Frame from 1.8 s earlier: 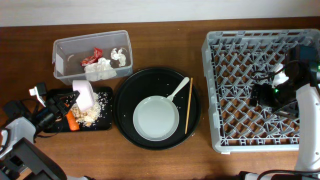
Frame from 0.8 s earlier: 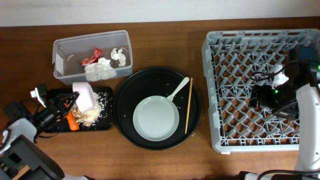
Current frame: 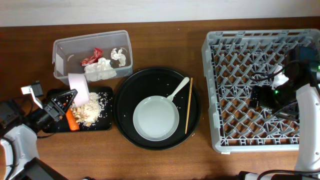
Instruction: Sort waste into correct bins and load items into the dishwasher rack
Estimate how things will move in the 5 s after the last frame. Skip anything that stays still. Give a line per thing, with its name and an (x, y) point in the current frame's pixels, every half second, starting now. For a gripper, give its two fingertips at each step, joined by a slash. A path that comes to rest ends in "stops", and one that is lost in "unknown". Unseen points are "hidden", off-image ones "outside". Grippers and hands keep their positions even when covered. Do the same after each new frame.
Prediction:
pink bowl: (79, 89) (155, 106) (154, 111) (153, 116) hidden hidden (308, 51) (294, 58) (291, 60) stops
pale grey plate: (156, 118) (156, 118) (156, 118) (155, 117) (156, 117) (157, 118) (157, 118) (157, 118) (157, 118) (163, 101) (276, 42)
robot's left gripper: (76, 91)/(76, 91) (159, 109)/(159, 109) (117, 100)/(141, 106) (75, 107)/(100, 99) stops
robot's right gripper: (249, 107)/(276, 115) (249, 108)/(276, 117) (235, 105)/(261, 111) (155, 121)/(172, 119) (170, 106)/(170, 105) outside (319, 52)/(319, 52) (268, 63)/(281, 62) (175, 113)/(188, 109) (177, 113)/(177, 113) (319, 47)/(319, 47)

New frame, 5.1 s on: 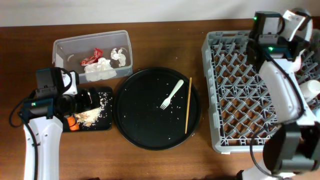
pale grey plate: (304, 29) (263, 46) (259, 55) stops
white plastic fork: (172, 94) (172, 94) (172, 94) (172, 94) (172, 94) (172, 94) (172, 95) (172, 95) (183, 93) (209, 89) (229, 95)
wooden chopstick: (189, 105) (189, 105) (189, 105) (189, 105) (226, 104) (237, 106) (234, 108) stops
robot's right gripper: (309, 44)/(309, 44) (261, 52)/(266, 51) (186, 90)/(204, 90) (182, 102)/(194, 104) (233, 81)/(234, 81) (229, 98)/(248, 97) (154, 95)/(174, 98) (171, 102)/(179, 103) (167, 92)/(176, 96) (177, 98)/(179, 99) (234, 94)/(236, 94)

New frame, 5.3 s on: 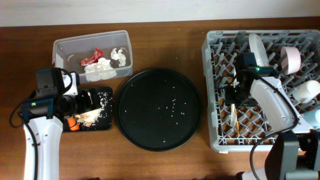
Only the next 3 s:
pink bowl: (291, 60) (287, 61) (283, 62) stops
white plastic fork: (234, 110) (229, 110) (225, 109) stops
wooden chopstick: (234, 108) (232, 105) (230, 103) stops
light blue cup: (311, 120) (308, 121) (305, 122) stops
robot's left gripper: (75, 107)/(100, 99) (98, 94)/(124, 95) (80, 125)/(109, 122) (80, 125)/(109, 123) (80, 125)/(109, 123) (79, 120)/(106, 117) (84, 115)/(110, 113)
robot's right gripper: (230, 102)/(243, 103) (229, 80)/(257, 82) (234, 116)/(263, 119) (239, 109)/(268, 110) (227, 109)/(253, 108) stops

